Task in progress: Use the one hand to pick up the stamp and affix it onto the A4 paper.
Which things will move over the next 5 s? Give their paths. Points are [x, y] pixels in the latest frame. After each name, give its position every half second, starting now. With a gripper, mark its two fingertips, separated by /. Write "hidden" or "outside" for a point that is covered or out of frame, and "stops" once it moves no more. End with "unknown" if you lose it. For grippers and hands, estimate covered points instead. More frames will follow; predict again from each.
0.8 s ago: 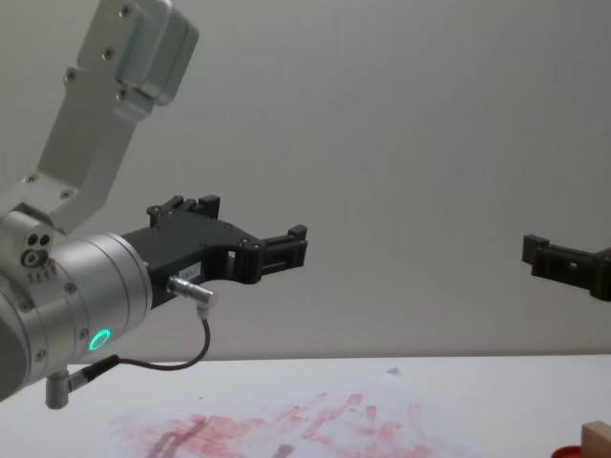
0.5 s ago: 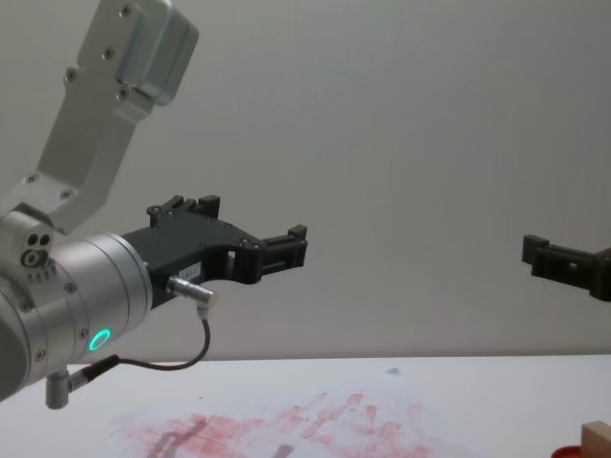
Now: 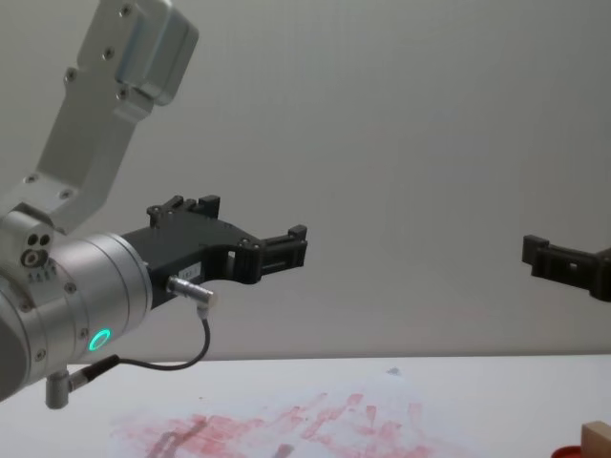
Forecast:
wooden stamp: [603, 448] [603, 448] [603, 448] [603, 448] [603, 448] [603, 448] [603, 448] [603, 448] [596, 449] [595, 450] [567, 411]
right gripper: [529, 247]/[609, 221] [539, 253]/[609, 227] outside outside outside [599, 444]/[609, 421] [579, 448]/[609, 425] [564, 451]/[609, 429] [579, 448]/[603, 439] [579, 448]/[603, 440] [550, 403]/[576, 395]

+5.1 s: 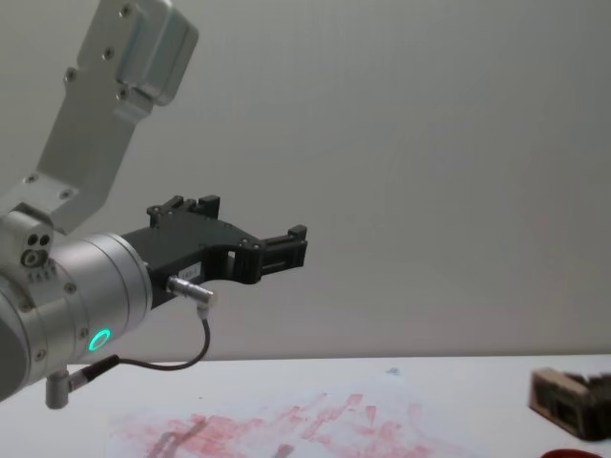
wooden stamp: [560, 401] [475, 356] [422, 415] [400, 443] [393, 443] [449, 402] [522, 353] [579, 364] [603, 404] [594, 423] [585, 431]
right gripper: [542, 392]/[569, 384] [457, 344]/[482, 336] [405, 407]/[428, 396] [384, 439]/[406, 427] [376, 438]/[399, 426] [432, 395]/[456, 384] [504, 343]/[529, 334] [569, 356]/[585, 348] [599, 397]/[609, 388] [579, 415]/[604, 406] [560, 421]/[600, 406]

